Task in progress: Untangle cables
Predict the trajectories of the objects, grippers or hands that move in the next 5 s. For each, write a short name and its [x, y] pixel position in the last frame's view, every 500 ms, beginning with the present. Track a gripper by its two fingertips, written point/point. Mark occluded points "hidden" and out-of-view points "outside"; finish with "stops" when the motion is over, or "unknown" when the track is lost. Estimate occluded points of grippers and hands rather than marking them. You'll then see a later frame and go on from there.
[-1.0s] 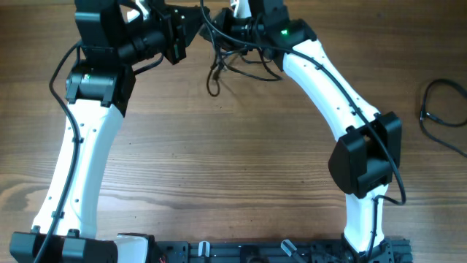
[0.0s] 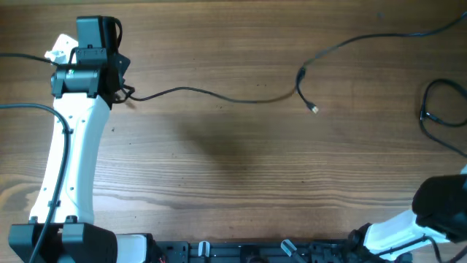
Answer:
black cable with silver plug: [213, 96] [174, 113] [135, 131] [224, 98] [250, 101] [268, 72] [281, 57] [351, 67] [421, 76] stops
black cable with dark plug: [379, 39] [396, 39] [413, 39] [403, 44] [428, 53] stops
robot's left gripper: [104, 72]/[104, 72] [54, 71]/[54, 71] [3, 93]/[3, 93] [202, 51]/[202, 51] [227, 52]/[227, 52] [224, 33]/[225, 31] [182, 91]/[190, 53] [167, 96]/[178, 58] stops
robot's right gripper: outside outside outside outside [404, 1]/[420, 23] [228, 80]/[236, 56] [338, 12]/[339, 12] [399, 29]/[422, 56] [359, 68]/[389, 89] [343, 99]/[394, 76] [327, 140]/[367, 130]

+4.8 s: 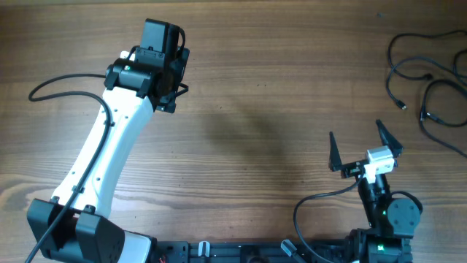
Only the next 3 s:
robot's left gripper: [167, 96]/[177, 58] [167, 96]/[177, 58] [126, 103]/[137, 62] [61, 166]/[77, 131] [108, 138]/[149, 134] [116, 143]/[155, 139] [116, 143]/[155, 139]
robot's right gripper: [332, 132]/[375, 121] [330, 139]/[371, 129] stops

